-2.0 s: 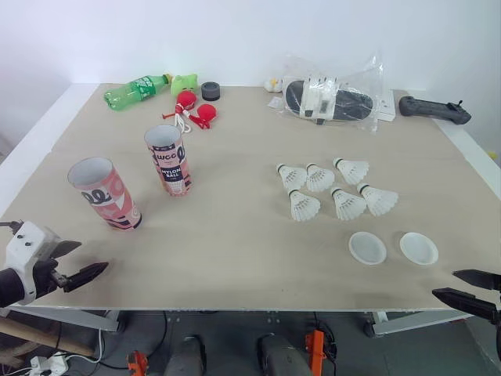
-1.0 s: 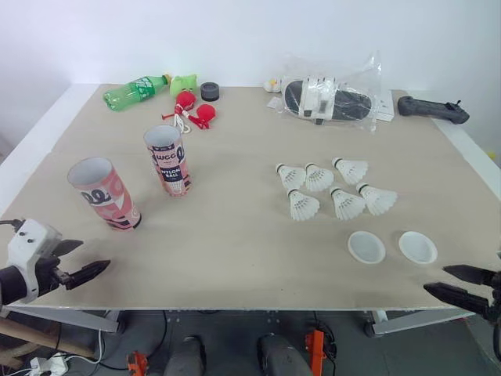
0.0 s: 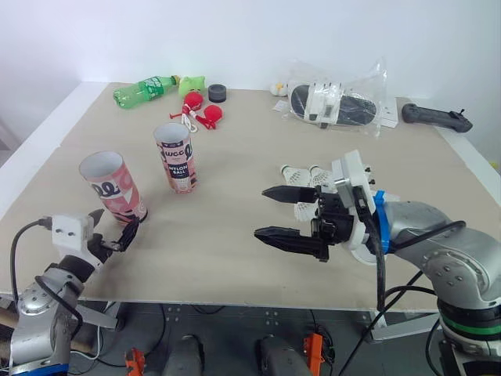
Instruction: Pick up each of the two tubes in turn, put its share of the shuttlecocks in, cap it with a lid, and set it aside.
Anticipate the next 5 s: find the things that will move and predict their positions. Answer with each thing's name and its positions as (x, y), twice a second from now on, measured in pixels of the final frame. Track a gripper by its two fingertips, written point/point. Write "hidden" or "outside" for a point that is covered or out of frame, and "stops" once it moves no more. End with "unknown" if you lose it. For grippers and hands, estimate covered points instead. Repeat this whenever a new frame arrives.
pink shuttlecock tube: (114, 188) (117, 185) (121, 181) (140, 201) (185, 213) (196, 221) (198, 222) (200, 222) (203, 222) stops
white shuttlecock: (306, 207) (308, 207) (308, 207) (309, 207) (306, 205) (312, 204) (306, 203) (306, 207) (280, 191) (251, 205) (224, 217)
white shuttlecock: (296, 178) (297, 178) (297, 178) (299, 179) (295, 176) (295, 177) (290, 178) (276, 179) stops
left gripper: (104, 209)/(139, 217) (114, 199)/(150, 202) (121, 192)/(157, 193) (135, 210)/(165, 225) (174, 219)/(182, 250) (182, 226)/(188, 256) (183, 226)/(189, 257) (185, 226)/(192, 257) (188, 226)/(195, 256) stops
right gripper: (261, 193)/(254, 233) (258, 191)/(250, 231) (256, 193)/(248, 234) (295, 208)/(279, 237) (320, 211)/(287, 225) (310, 201)/(275, 210) (303, 204)/(290, 207) (303, 210)/(295, 212) (275, 200)/(270, 204) (251, 214)/(247, 219) (246, 210)/(242, 240)

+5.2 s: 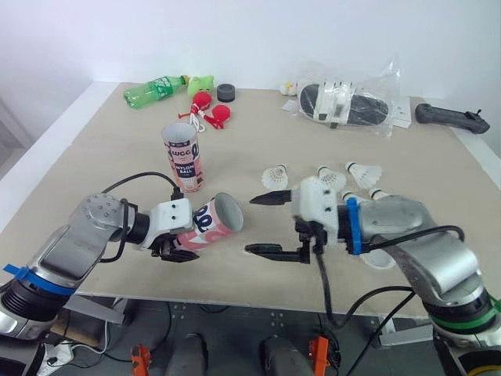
pink shuttlecock tube: (207, 222) (207, 222) (207, 222) (206, 222) (206, 222) (206, 222) (209, 222) (213, 222) (217, 222) stops
white shuttlecock: (275, 178) (275, 178) (282, 175) (280, 168) (270, 158) (260, 149) (246, 187) (235, 213) (226, 217) stops
white shuttlecock: (359, 207) (359, 208) (359, 208) (360, 208) (361, 208) (362, 208) hidden hidden (369, 210) stops
white round lid: (377, 253) (377, 253) (377, 253) (377, 253) (378, 253) (379, 253) (381, 254) (383, 256) (387, 258) (389, 258) (391, 260)
left gripper: (192, 226)/(200, 257) (192, 226)/(200, 257) (192, 226)/(200, 256) (192, 226)/(201, 256) (192, 226)/(201, 256) (193, 226)/(202, 256) (195, 226)/(203, 256) (198, 226)/(205, 256) (200, 226)/(207, 256) stops
right gripper: (249, 201)/(244, 248) (271, 180)/(246, 205) (282, 177)/(252, 190) (281, 170)/(258, 180) (270, 164)/(256, 171) (258, 158)/(254, 162) (243, 187)/(242, 202) (259, 198)/(253, 222) (320, 182)/(297, 211) (394, 205)/(355, 215) (384, 219)/(345, 227)

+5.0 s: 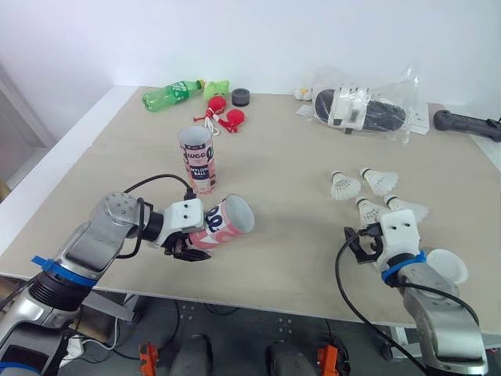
pink shuttlecock tube: (219, 223) (219, 223) (218, 223) (219, 223) (219, 223) (220, 223) (221, 223) (222, 223) (225, 222) (227, 222) (231, 219)
white shuttlecock: (373, 212) (373, 212) (373, 210) (367, 212) (351, 202) (302, 196) (250, 214) (236, 217) (239, 215) (242, 215) hidden
white round lid: (391, 260) hidden (390, 260) hidden hidden (393, 263) (396, 265) (398, 267) (400, 267) (403, 268) hidden
left gripper: (204, 226)/(211, 257) (204, 227)/(211, 258) (203, 227)/(211, 258) (203, 227)/(211, 258) (204, 227)/(211, 258) (204, 227)/(212, 258) (206, 227)/(214, 258) (207, 227)/(215, 258) (210, 226)/(218, 257) (212, 226)/(219, 256) (218, 224)/(226, 254)
right gripper: (384, 219)/(345, 227) (371, 206)/(334, 213) (367, 202)/(332, 208) (361, 208)/(343, 212) (343, 202)/(336, 205) (292, 201)/(287, 205) (258, 209)/(253, 226) (278, 179)/(270, 224) (285, 189)/(279, 217) (238, 211)/(239, 215) (246, 220)/(248, 228)

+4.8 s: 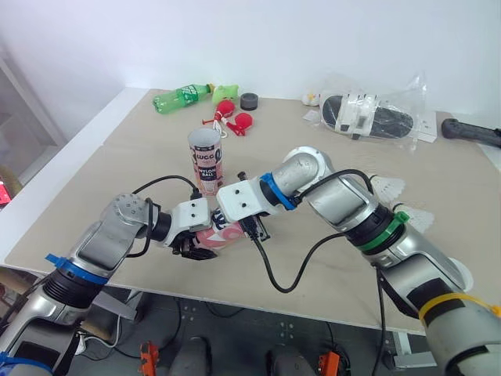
pink shuttlecock tube: (225, 222) (242, 215) (259, 209) (276, 203) (280, 212) (281, 216) (281, 216) (284, 215) (288, 215) stops
white shuttlecock: hidden hidden hidden (283, 192) (284, 200) (284, 205) (284, 205) (287, 203) (290, 203) hidden hidden
white round lid: hidden hidden hidden (414, 279) (411, 276) (408, 272) (390, 258) (338, 214) (301, 178) (300, 185) (299, 192)
left gripper: (210, 226)/(218, 256) (230, 222)/(238, 251) (250, 218)/(258, 247) (271, 215)/(279, 242) (279, 221)/(290, 245) (283, 224)/(294, 247) (283, 223)/(295, 247) (285, 222)/(297, 245) stops
right gripper: (223, 219)/(224, 223) (280, 220)/(285, 236) (336, 221)/(346, 249) (393, 222)/(407, 262) (400, 236)/(412, 274) (400, 248)/(405, 267) (382, 240)/(382, 246) (331, 193)/(330, 199) (291, 155)/(292, 161) (289, 163)/(291, 170) (288, 172)/(289, 178)

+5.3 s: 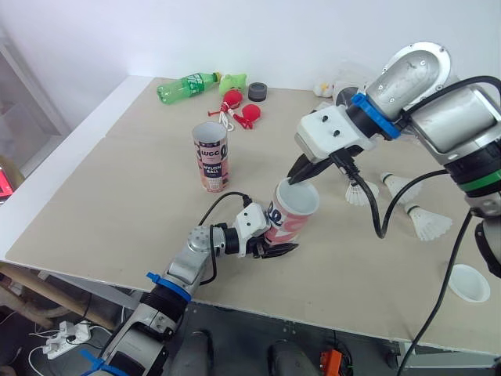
pink shuttlecock tube: (290, 215) (289, 214) (289, 213) (288, 213) (285, 214) (286, 213) (288, 212) (290, 210) (297, 207) stops
white round lid: (298, 197) (297, 196) (296, 195) (295, 195) (292, 196) (292, 196) (294, 194) (295, 192) (302, 188) stops
left gripper: (288, 222)/(299, 244) (288, 221)/(299, 244) (287, 220)/(298, 243) (286, 220)/(297, 243) (284, 220)/(295, 243) (284, 220)/(295, 242) (287, 219)/(298, 241) (290, 218)/(301, 241) (298, 217)/(309, 240) (277, 219)/(288, 246) (246, 215)/(258, 245)
right gripper: (287, 177)/(289, 183) (286, 184)/(288, 190) (285, 191)/(288, 197) (284, 197)/(287, 201) (283, 198)/(285, 203) (286, 195)/(288, 203) (292, 188)/(294, 201) (298, 181)/(300, 199) (322, 199)/(308, 222) (321, 217)/(296, 239) (304, 222)/(277, 240)

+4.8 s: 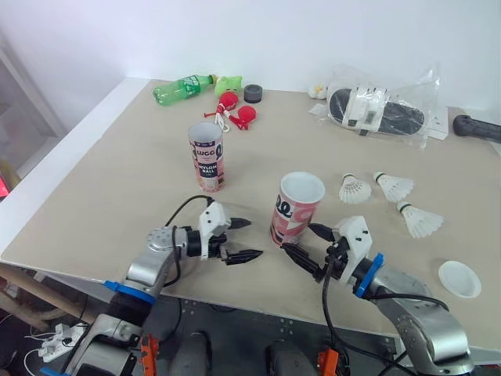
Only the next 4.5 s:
pink shuttlecock tube: (297, 208) (293, 203) (281, 197) (282, 194) (474, 153) hidden (498, 239) (497, 240) (496, 237) (497, 241)
white round lid: (302, 188) (299, 181) (286, 174) (287, 172) hidden hidden hidden hidden hidden hidden
left gripper: (252, 222)/(264, 251) (236, 203)/(248, 235) (236, 204)/(248, 237) (237, 204)/(249, 236) (317, 172)/(331, 208) (364, 189)/(380, 229) (360, 190)/(377, 230) (354, 191)/(372, 231) (326, 196)/(343, 232) (260, 198)/(281, 224)
right gripper: (308, 225)/(281, 244) (298, 219)/(270, 234) (287, 211)/(259, 225) (287, 211)/(261, 221) (463, 182)/(423, 174) outside (499, 239)/(485, 244) (499, 239)/(485, 243) (468, 229)/(438, 233) (369, 202)/(341, 219)

